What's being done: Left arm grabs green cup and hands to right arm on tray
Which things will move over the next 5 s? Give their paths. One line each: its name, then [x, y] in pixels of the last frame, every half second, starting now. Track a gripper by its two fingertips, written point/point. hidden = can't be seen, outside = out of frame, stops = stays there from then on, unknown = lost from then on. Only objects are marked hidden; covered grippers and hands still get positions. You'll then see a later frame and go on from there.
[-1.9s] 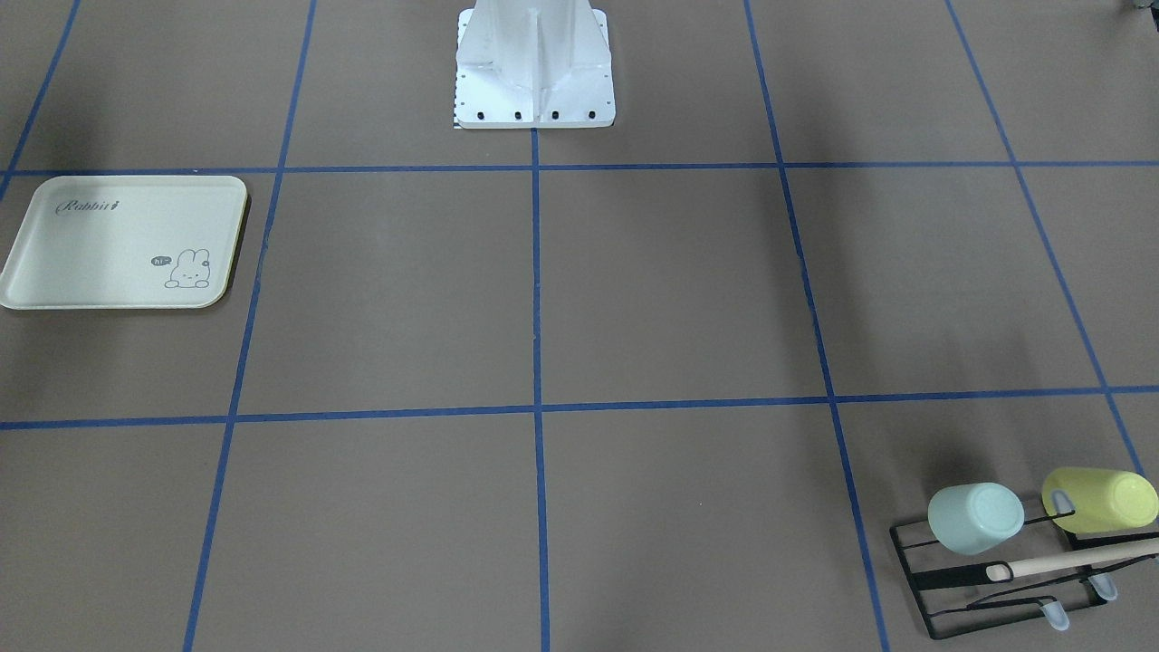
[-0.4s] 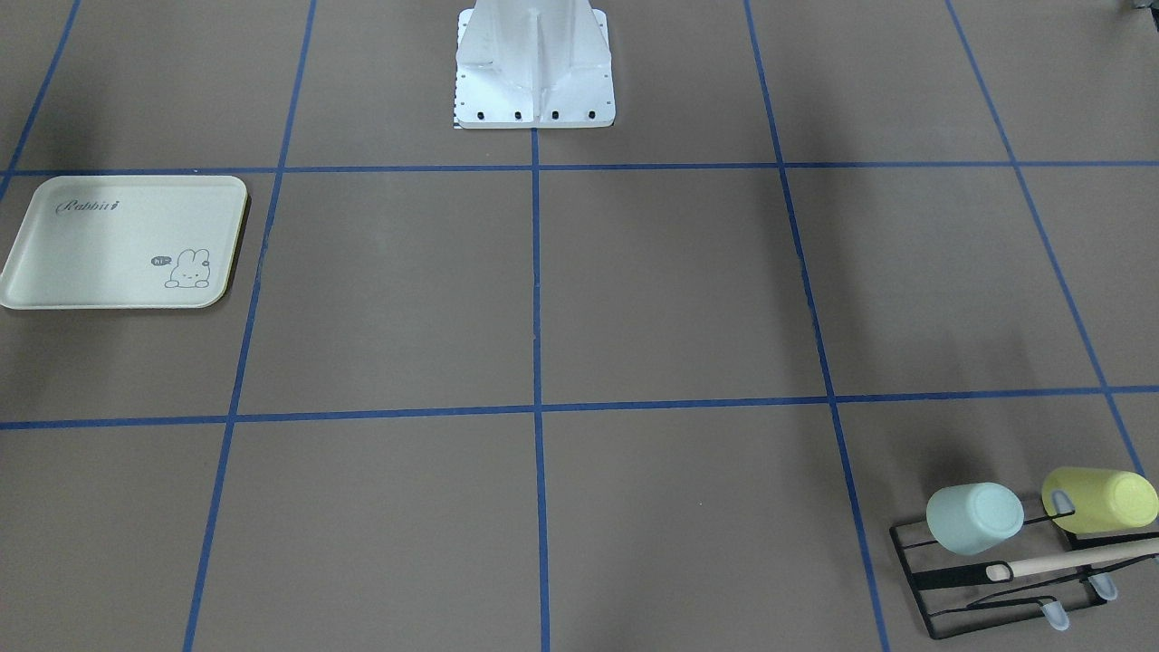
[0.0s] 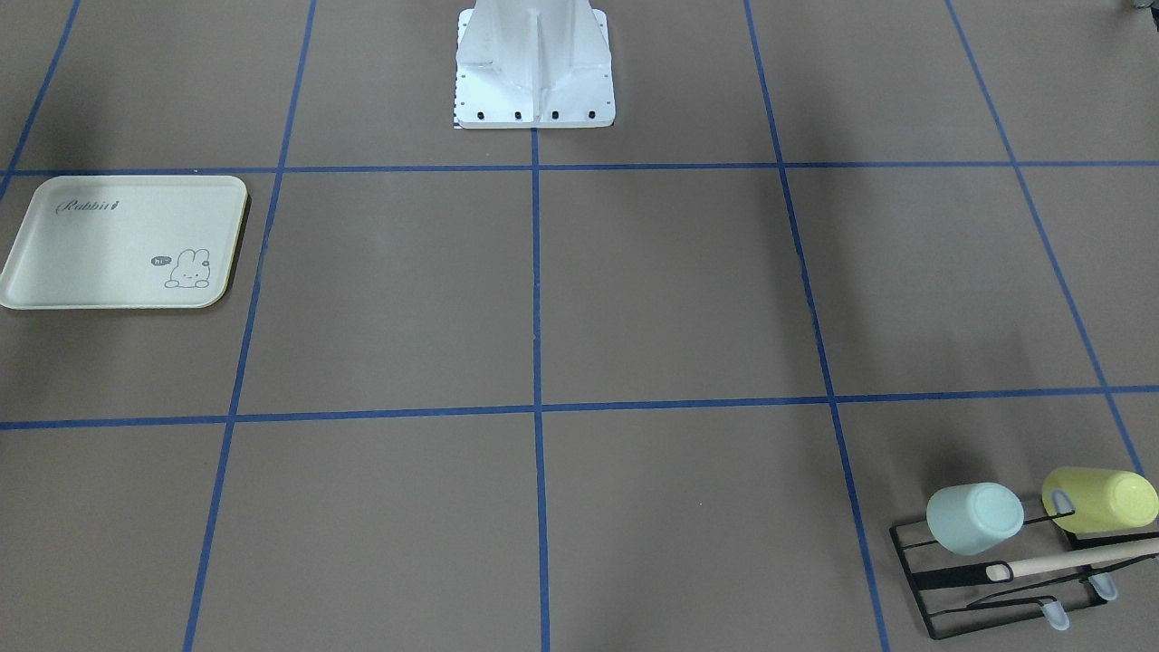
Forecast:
robot's left gripper: outside outside outside outside/[1135, 187] [1113, 266]/[1038, 260] [1051, 364]/[970, 359] [1013, 440]/[931, 436] [1024, 483]/[940, 480] [1026, 502]/[943, 498] [1025, 510]/[947, 507] [1019, 515]/[959, 513]

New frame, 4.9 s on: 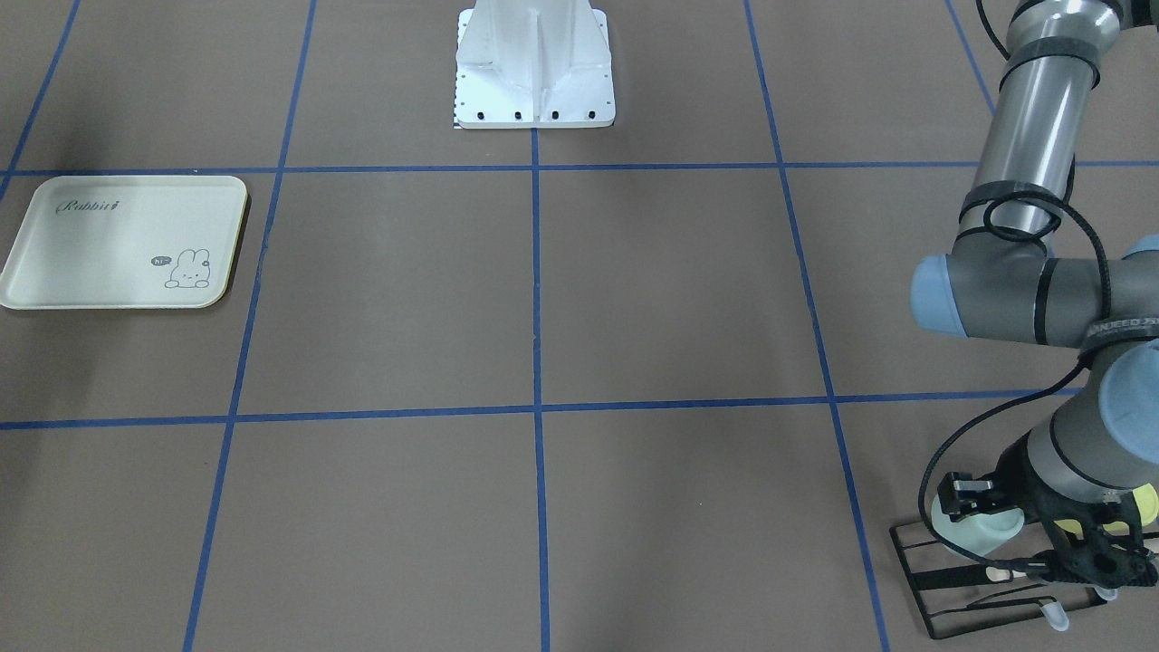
pale green cup: [978, 520] [1008, 515] [1022, 493] [924, 412] [724, 339] [588, 272] [513, 207] [438, 142] [425, 91] [431, 65] [421, 53]
robot's left gripper: [1021, 514]/[953, 511] [1054, 522]/[992, 519] [1075, 487]/[1011, 484] [1014, 409]/[951, 410] [746, 315]/[695, 319] [589, 257]/[545, 262] [488, 197]/[451, 199] [451, 131]/[424, 139] [459, 83]/[442, 99] [462, 57]/[450, 75] [451, 50]/[439, 70]
robot's right gripper: outside outside outside outside [43, 273]/outside [137, 265]/[79, 287] [223, 229]/[181, 258] [285, 162]/[259, 203] [334, 96]/[326, 148] [358, 65]/[369, 118] [363, 55]/[383, 108]

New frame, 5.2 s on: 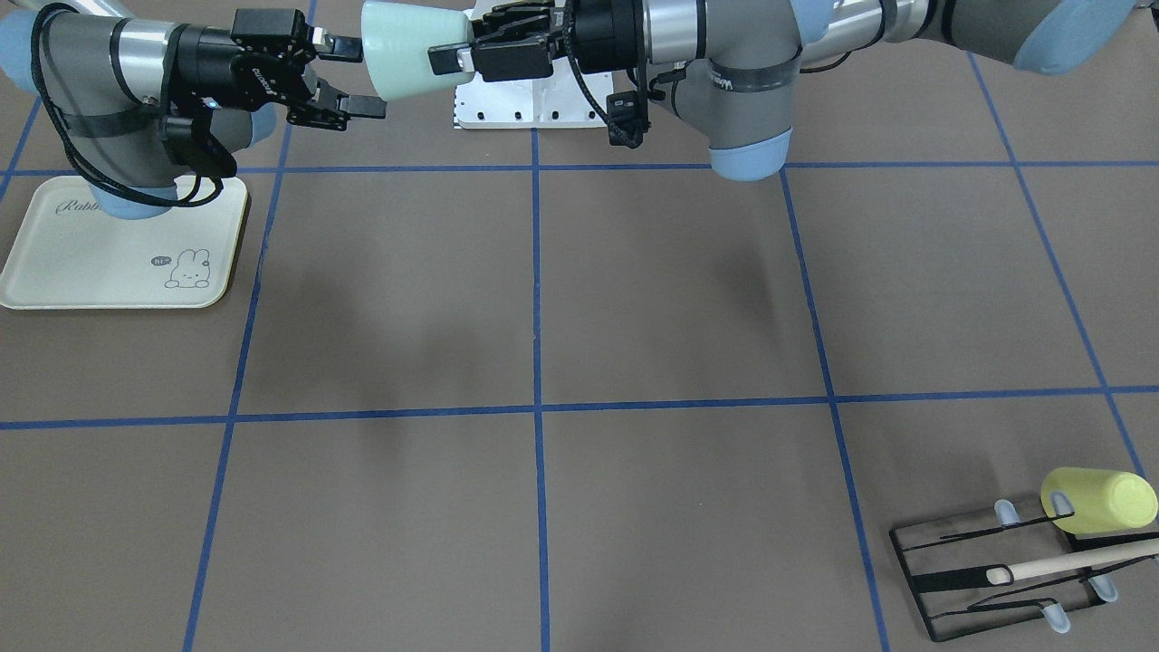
pale green cup: [417, 49] [393, 39] [386, 39] [380, 38] [372, 30] [335, 97] [296, 173] [240, 240] [173, 286] [126, 313] [78, 339]
robot's left gripper: [443, 43]/[432, 63] [420, 32]/[409, 53] [413, 35]/[403, 56] [406, 32]/[396, 54] [410, 29]/[399, 56] [437, 36]/[427, 63] [546, 97]/[542, 110] [654, 219]/[636, 224] [780, 293]/[754, 302] [877, 299]/[843, 313] [928, 300]/[887, 318]
robot's right gripper: [364, 55]/[386, 109] [371, 51]/[392, 102] [378, 43]/[396, 86] [384, 46]/[394, 69] [381, 55]/[382, 57] [363, 73]/[364, 74] [313, 184]/[313, 185] [229, 262]/[228, 263] [168, 303]/[167, 303] [93, 339]/[92, 340] [60, 347]/[59, 348]

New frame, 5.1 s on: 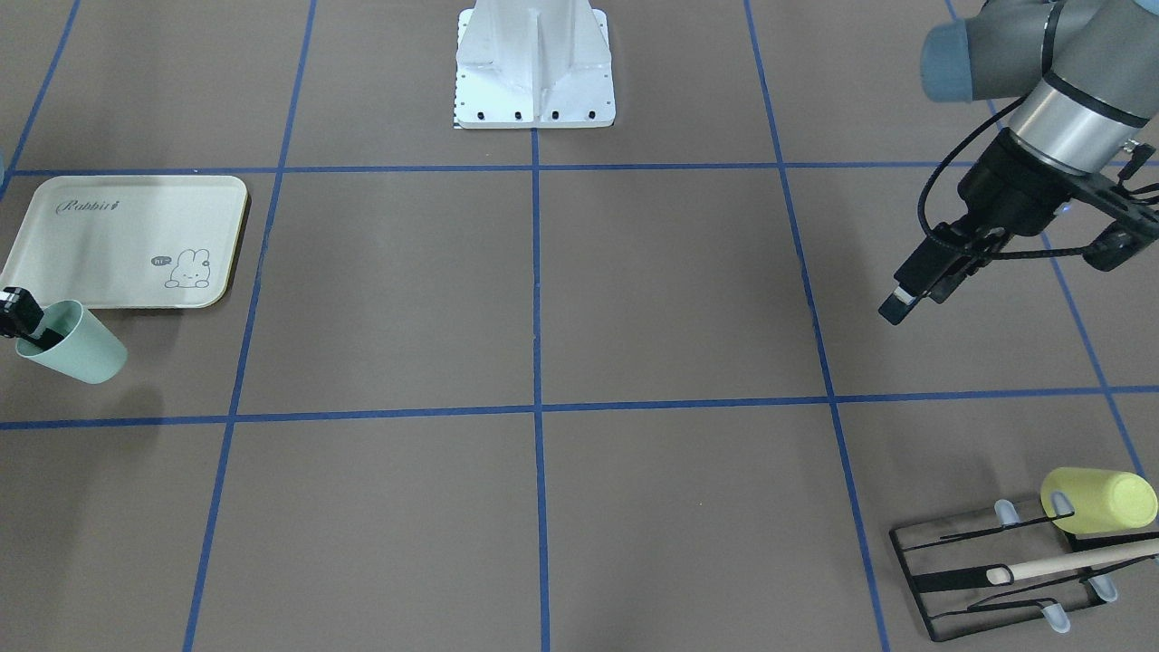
pale green cup: [72, 342] [78, 293] [83, 244] [90, 219] [97, 218] stops
robot's left gripper: [930, 300]/[889, 318] [938, 298]/[896, 317] [946, 291]/[898, 308] [944, 287]/[895, 302] [942, 283]/[893, 298] [941, 281]/[891, 295] [940, 277]/[890, 293] [963, 256]/[905, 266] [1101, 204]/[1024, 205] outside/[1102, 159] outside/[1123, 140]
robot's right gripper: [59, 346]/[57, 346] [61, 300]/[59, 300] [55, 235]/[53, 235] [61, 227]/[59, 228] [75, 225]/[73, 226] [94, 223]/[77, 226] [104, 208]/[41, 224] [56, 207]/outside outside outside outside

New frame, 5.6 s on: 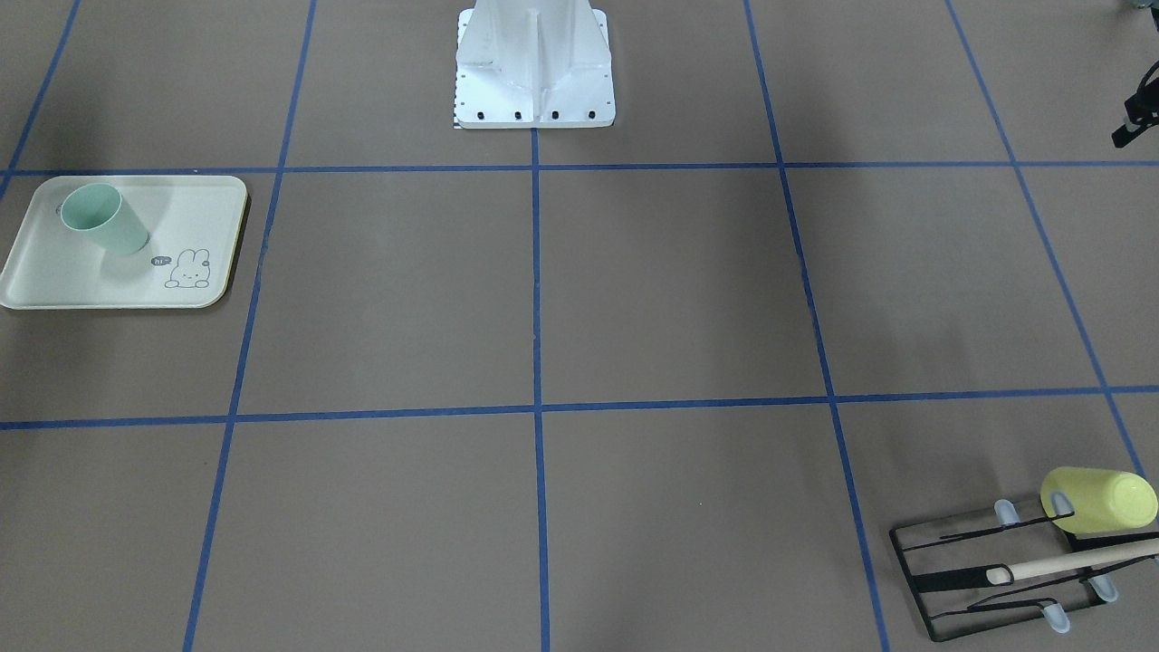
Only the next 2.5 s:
robot's left gripper: outside/[1118, 143] outside/[1142, 170] outside/[1157, 167] stops

